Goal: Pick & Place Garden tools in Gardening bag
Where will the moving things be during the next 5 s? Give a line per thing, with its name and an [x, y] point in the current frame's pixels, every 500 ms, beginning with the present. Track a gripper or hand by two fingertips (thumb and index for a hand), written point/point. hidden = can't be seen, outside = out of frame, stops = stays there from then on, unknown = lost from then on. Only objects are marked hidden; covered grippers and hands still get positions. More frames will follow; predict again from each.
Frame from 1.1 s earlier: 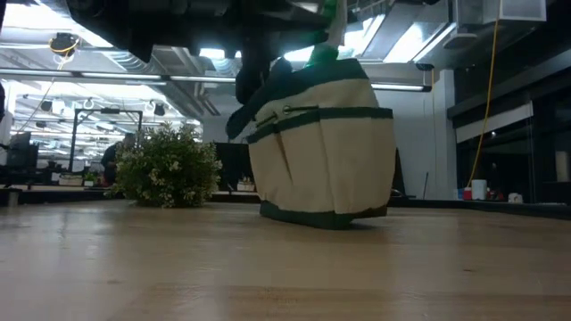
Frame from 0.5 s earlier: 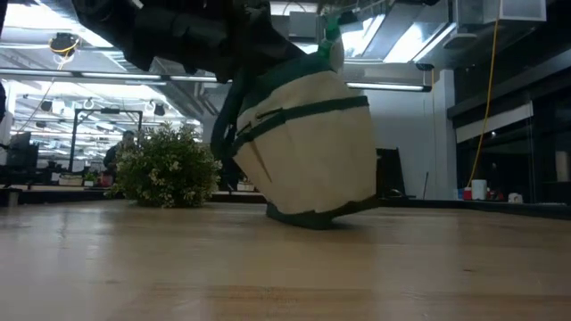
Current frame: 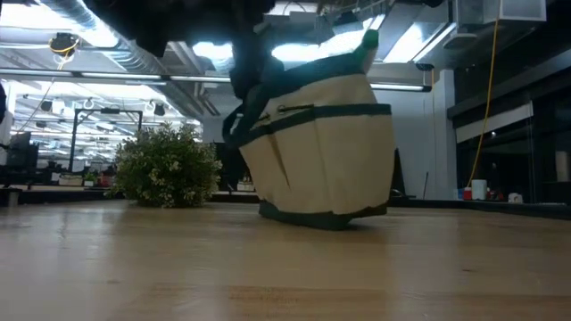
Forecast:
left robot hand: [244, 96]/[284, 32] [197, 55]/[233, 5] [165, 13]/[198, 0] [152, 15]/[187, 0] [140, 34]/[178, 0] [126, 54]/[170, 0] [116, 73]/[158, 11] [107, 90]/[144, 30] [102, 103]/[133, 44] stops
right robot hand: outside outside outside [485, 11]/[473, 0] [487, 33]/[478, 2] [488, 62]/[485, 4] [489, 87]/[491, 20] [490, 111]/[496, 47] [490, 125]/[500, 64] stops
robot's left gripper: [311, 29]/outside outside outside outside outside outside [164, 12]/outside [146, 24]/[136, 8] [125, 47]/[111, 32] stops
robot's right gripper: outside outside outside outside outside outside outside/[492, 20] [526, 56]/[488, 72] [531, 82]/[493, 96] stops

